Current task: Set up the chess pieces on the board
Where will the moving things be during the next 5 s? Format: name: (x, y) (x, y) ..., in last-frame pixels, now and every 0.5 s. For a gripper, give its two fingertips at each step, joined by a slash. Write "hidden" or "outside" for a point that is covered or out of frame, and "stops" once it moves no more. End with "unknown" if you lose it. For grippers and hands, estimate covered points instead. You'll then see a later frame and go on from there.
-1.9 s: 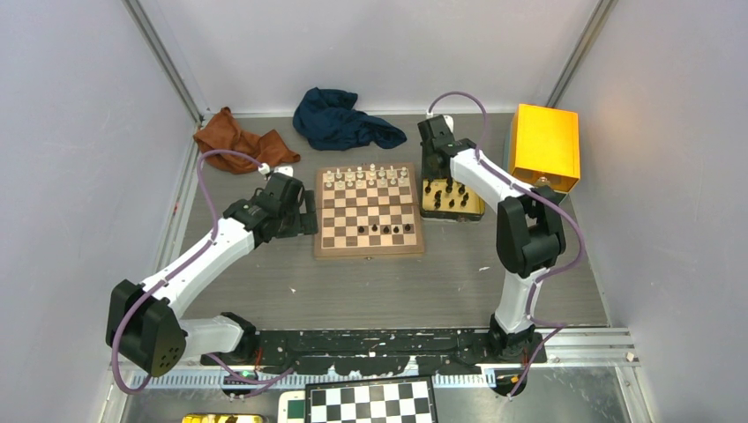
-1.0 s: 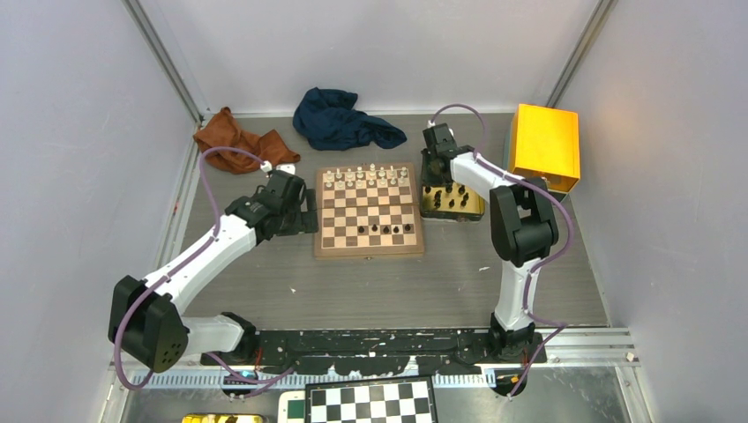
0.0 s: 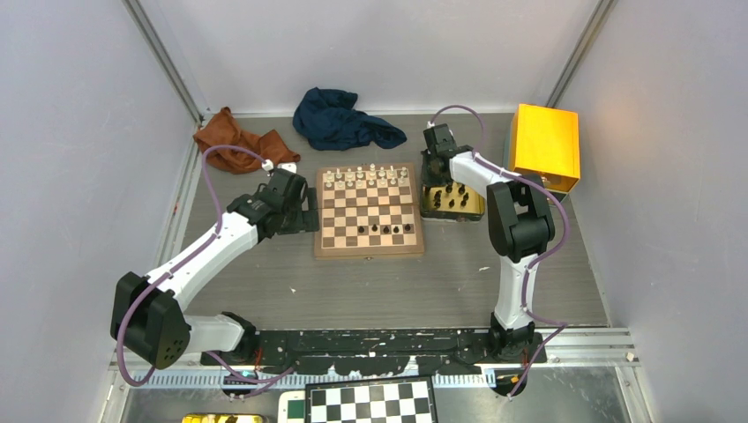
black chess piece: (428, 188) (430, 181) hidden hidden hidden hidden hidden hidden hidden hidden (397, 240)
robot's right gripper: (429, 185)/(431, 185) (433, 174)/(435, 175) (414, 195)/(417, 195) (403, 225)/(405, 225) (398, 234)/(401, 233) stops

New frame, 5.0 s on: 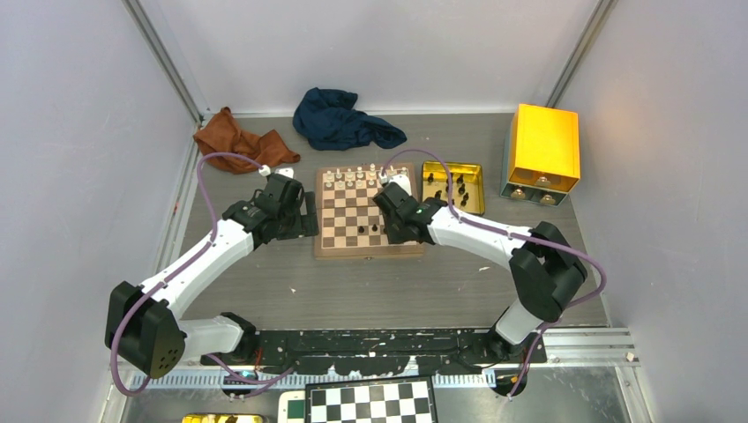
robot's right gripper: (393, 235)/(402, 233) (398, 194)/(410, 192) (433, 174)/(445, 175) (429, 169)/(440, 170) (430, 174)/(440, 175) (430, 173)/(437, 174) (432, 173)/(435, 173) (434, 167)/(437, 167) (430, 172)/(434, 172) (418, 216)/(421, 216) (413, 229)/(417, 229)

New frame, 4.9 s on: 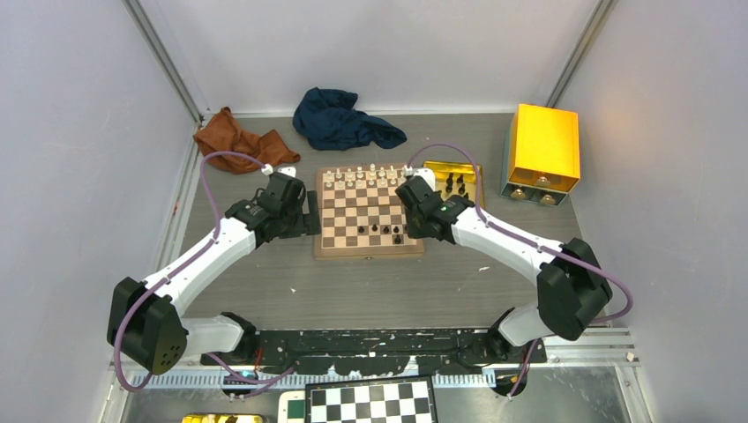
robot's right gripper: (414, 229)/(418, 229) (409, 233)/(413, 232) (407, 232)/(411, 232) (407, 233)/(412, 232) (407, 234)/(413, 233) (402, 227)/(411, 226) (408, 194)/(418, 193) (435, 191)/(444, 192) stops

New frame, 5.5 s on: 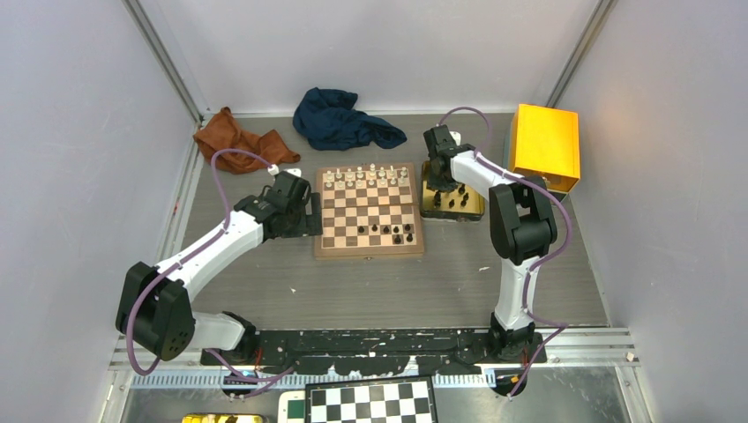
black chess piece: (438, 195) (438, 195) (438, 194) (439, 189) hidden hidden hidden (342, 238) stops
robot's left gripper: (284, 232)/(317, 229) (284, 232)/(317, 229) (284, 232)/(317, 229) (284, 230)/(317, 228) (282, 228)/(316, 225) (272, 227)/(306, 222) (257, 233)/(292, 226) stops
robot's right gripper: (436, 189)/(443, 190) (437, 192)/(442, 192) (437, 192)/(443, 192) (439, 185)/(445, 185) (411, 183)/(417, 182) (360, 201)/(366, 198) (340, 225)/(346, 222) (337, 234)/(342, 231) (338, 239)/(343, 236) stops

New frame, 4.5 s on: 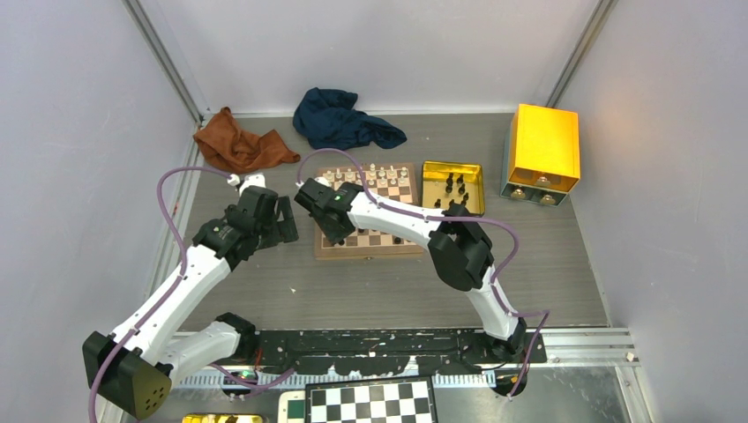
robot's right gripper: (337, 240)/(342, 236) (337, 241)/(342, 237) (335, 240)/(340, 237) (335, 240)/(341, 236) (332, 236)/(340, 231) (367, 187)/(376, 184) (425, 179)/(434, 178) (433, 185)/(443, 186) (434, 192)/(443, 193) (435, 196)/(444, 197) (435, 199)/(442, 200)

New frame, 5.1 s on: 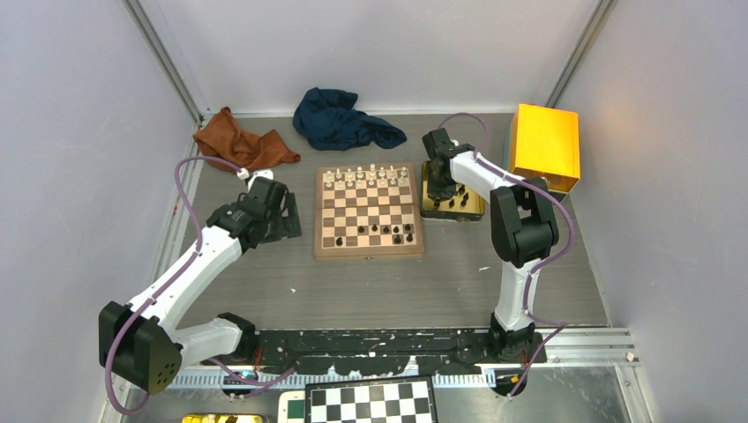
black chess piece: (437, 203) (427, 197) (410, 186) (361, 202) (343, 221) (334, 232) (331, 238) stops
robot's left gripper: (258, 235)/(293, 229) (257, 234)/(293, 228) (251, 226)/(287, 219) (245, 227)/(282, 219) (242, 230)/(279, 221) stops
robot's right gripper: (436, 200)/(440, 200) (438, 200)/(441, 200) (408, 183)/(411, 183) (359, 198)/(362, 197) (339, 219)/(342, 218) (331, 231)/(334, 229) (327, 237)/(330, 236) (325, 239)/(328, 237) (324, 240)/(327, 238) (322, 241)/(329, 237) (320, 234)/(327, 229)

